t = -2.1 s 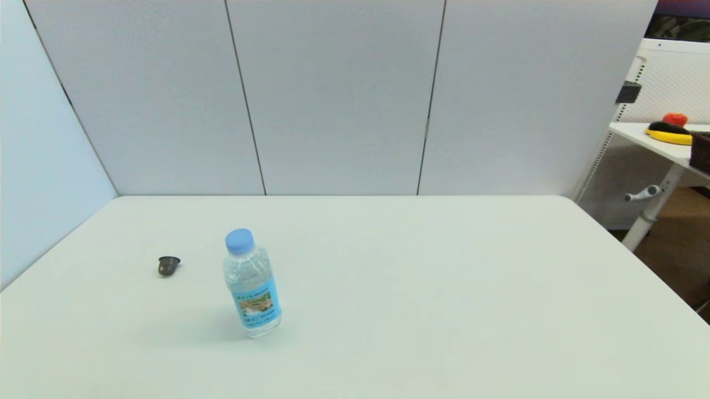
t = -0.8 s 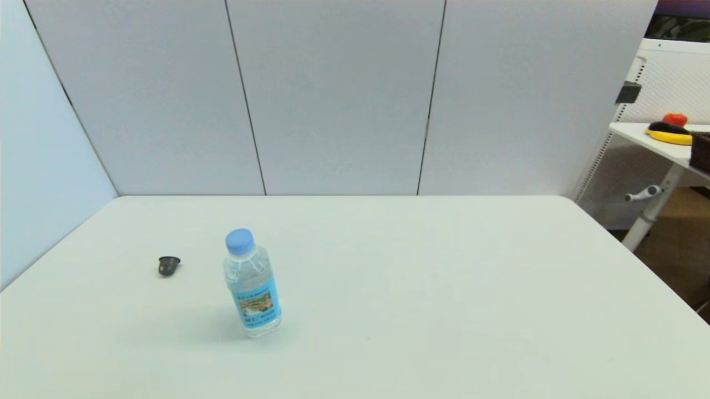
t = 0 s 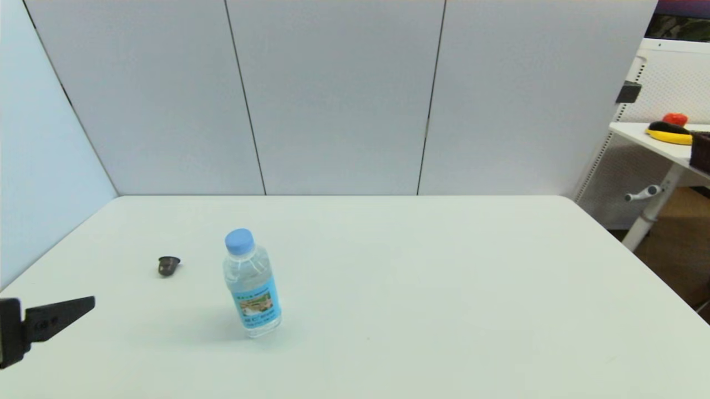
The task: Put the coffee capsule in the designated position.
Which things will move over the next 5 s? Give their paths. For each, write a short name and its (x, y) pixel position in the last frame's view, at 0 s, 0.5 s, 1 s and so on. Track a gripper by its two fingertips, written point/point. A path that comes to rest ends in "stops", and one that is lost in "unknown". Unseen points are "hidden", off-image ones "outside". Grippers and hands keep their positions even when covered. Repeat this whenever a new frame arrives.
robot's left gripper: (4, 311)/(88, 309) (103, 264)/(166, 262) (126, 266)/(183, 264) (148, 265)/(199, 262) (152, 265)/(202, 261) (153, 268)/(203, 263) (153, 267)/(203, 263) (153, 267)/(202, 263) (148, 267)/(198, 264) (148, 268)/(199, 265) (159, 267)/(189, 265)

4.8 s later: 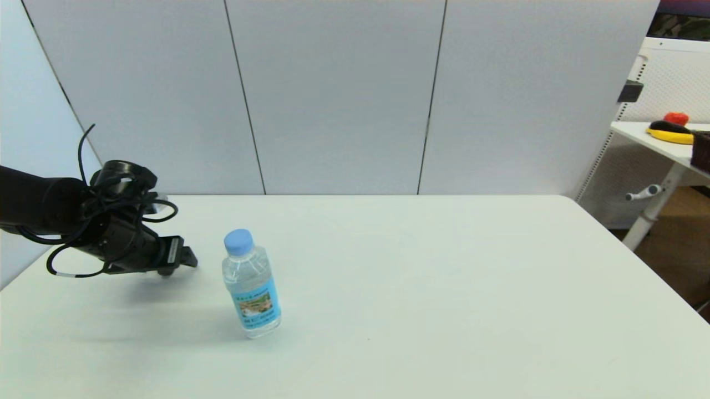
dark coffee capsule: (169, 266) (171, 262) (171, 253) (166, 206) (193, 143) (276, 165) (328, 203) hidden hidden hidden hidden
robot's left gripper: (152, 267)/(196, 265) (170, 266)/(177, 266) (169, 259)/(175, 259) (164, 214)/(171, 214) (193, 153)/(200, 154) (275, 167)/(282, 169) (329, 214)/(337, 217) (337, 260)/(344, 263) (333, 279)/(339, 283) (343, 279)/(350, 283) (351, 288)/(358, 292)

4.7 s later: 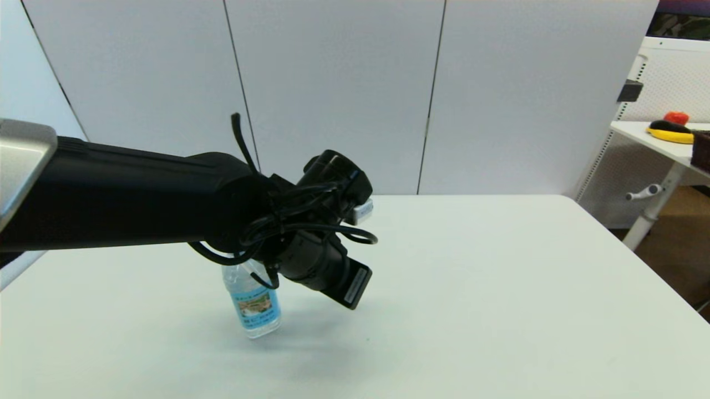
robot's left gripper: (347, 284)/(354, 288) (350, 290)/(357, 294) (342, 292)/(365, 306) (345, 264)/(387, 288) (288, 175)/(343, 190) (112, 154)/(181, 158) outside/(6, 223) outside outside outside outside

